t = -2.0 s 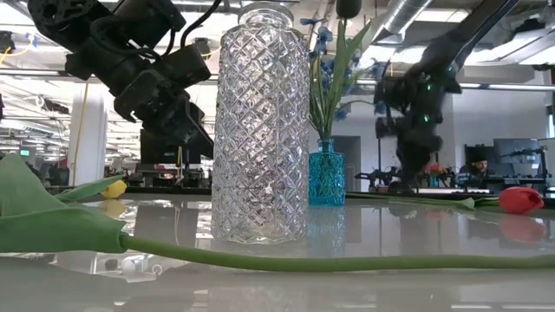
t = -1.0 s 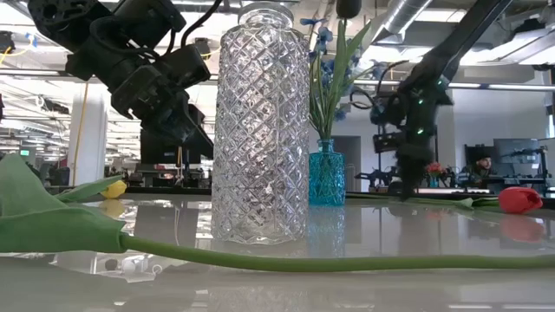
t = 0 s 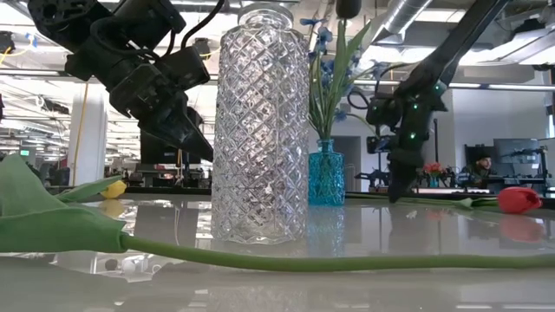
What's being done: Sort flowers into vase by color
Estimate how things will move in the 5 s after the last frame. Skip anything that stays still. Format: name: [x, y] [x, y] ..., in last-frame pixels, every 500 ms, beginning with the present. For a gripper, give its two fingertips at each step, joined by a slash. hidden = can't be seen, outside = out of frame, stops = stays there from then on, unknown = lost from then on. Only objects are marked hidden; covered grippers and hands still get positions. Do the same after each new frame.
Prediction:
blue flower with green stem: [347, 196] [340, 164] [327, 114] [312, 43] hidden hidden hidden hidden hidden hidden hidden
robot's left gripper: [216, 157]/[212, 154] [216, 157]/[212, 154] [226, 141]/[221, 138] [229, 39]/[225, 31] outside [286, 22]/[286, 12] [287, 23]/[287, 14] [287, 24]/[287, 20] [284, 17]/[284, 17] [267, 34]/[267, 34] [260, 45]/[260, 45]
robot's right gripper: [393, 212]/[394, 210] [403, 196]/[403, 196] [389, 129]/[389, 129] [367, 41]/[367, 41] outside [292, 14]/[292, 14] [286, 22]/[286, 22] [283, 19]/[283, 19] [284, 14]/[285, 22] [312, 6]/[313, 20] outside/[322, 3]

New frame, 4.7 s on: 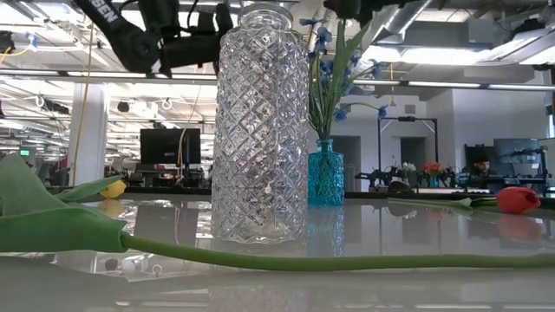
blue flower with green stem: hidden hidden [319, 54] [308, 74] [310, 76] [316, 74] [318, 74] [318, 69] [321, 79] [323, 89] [324, 95]
robot's left gripper: [257, 40]/[257, 40] [269, 57]/[269, 57] [291, 105]/[291, 105] [301, 91]/[301, 91] [300, 89]/[300, 89] [313, 95]/[313, 95] [311, 87]/[311, 87] [317, 88]/[317, 87] [317, 97]/[317, 97] [318, 118]/[318, 118] [320, 127]/[320, 127]
robot's right gripper: outside/[322, 11] outside outside outside outside outside outside stops

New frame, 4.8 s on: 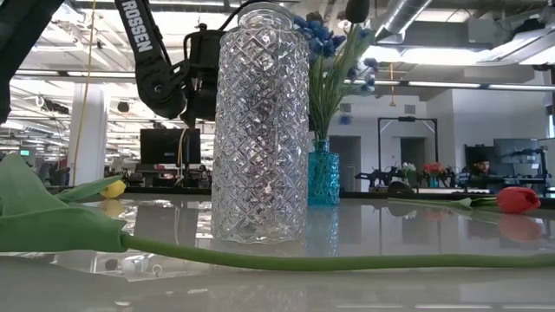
robot's left gripper: [320, 123]/[320, 123] [313, 124]/[315, 123] [298, 117]/[300, 116] [251, 109]/[252, 109] [243, 54]/[243, 54] [253, 28]/[253, 28] [270, 51]/[270, 51] [238, 52]/[238, 52] [223, 70]/[223, 70] [218, 80]/[218, 80] [219, 79]/[219, 79]
robot's right gripper: outside outside outside outside outside outside outside outside [471, 53]/[437, 72] outside outside

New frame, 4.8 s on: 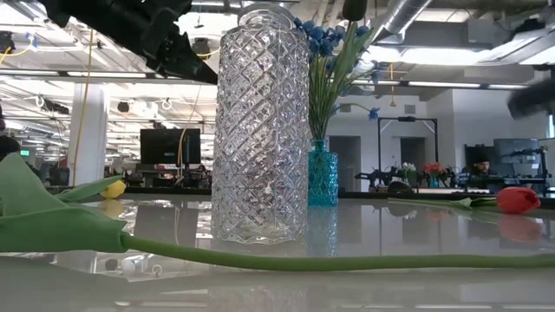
robot's left gripper: [218, 79]/[218, 79] [219, 79]/[219, 79] [214, 87]/[214, 87] [213, 88]/[213, 88] [212, 89]/[212, 89] [162, 104]/[162, 104] [133, 108]/[133, 108] [137, 106]/[137, 106] [137, 106]/[137, 106] [136, 107]/[136, 107] [131, 109]/[130, 109]
robot's right gripper: outside outside outside outside outside outside outside outside outside outside outside/[342, 14]

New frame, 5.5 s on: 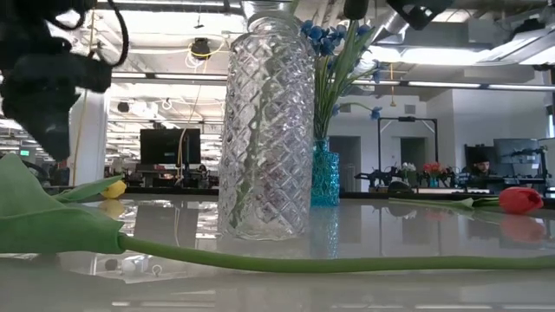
yellow tulip: [82, 192] [82, 192] [82, 192] [102, 192] [143, 98] [149, 20] hidden [257, 7] [259, 26] [263, 55] [267, 92]
robot's left gripper: [64, 159]/[68, 156] [32, 183]/[34, 184] [22, 204]/[22, 210] [32, 202]/[32, 202] [132, 113]/[132, 113] outside outside outside outside outside [244, 19]/[235, 5]
robot's right gripper: outside/[398, 18] outside outside outside outside outside outside outside outside outside outside

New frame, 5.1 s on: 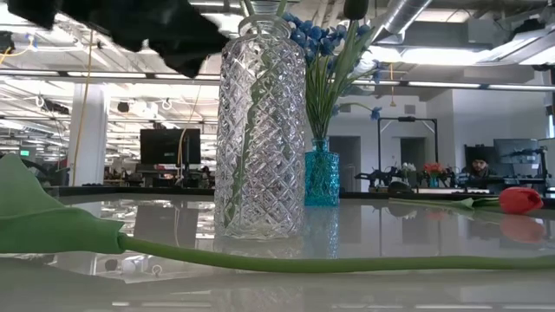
red tulip: [481, 202] [481, 202] [481, 202] [481, 202] [481, 202] [481, 202] [481, 202] [479, 193] [467, 151] [455, 108] [445, 74]
robot's left gripper: [234, 38]/[223, 27] [96, 26]/[73, 11] [156, 4]/outside outside outside [166, 34]/[162, 31] [169, 39]/[165, 36] [169, 39]/[165, 36] [170, 39]/[166, 35] [176, 29]/[172, 24] [179, 43]/[176, 39]
robot's right gripper: outside outside/[419, 17] outside/[417, 19] outside/[419, 19] [452, 17]/[424, 38] [476, 143]/[443, 138] [466, 182]/[437, 180] [464, 201]/[438, 201] [463, 214]/[453, 214] [430, 180]/[430, 180] outside

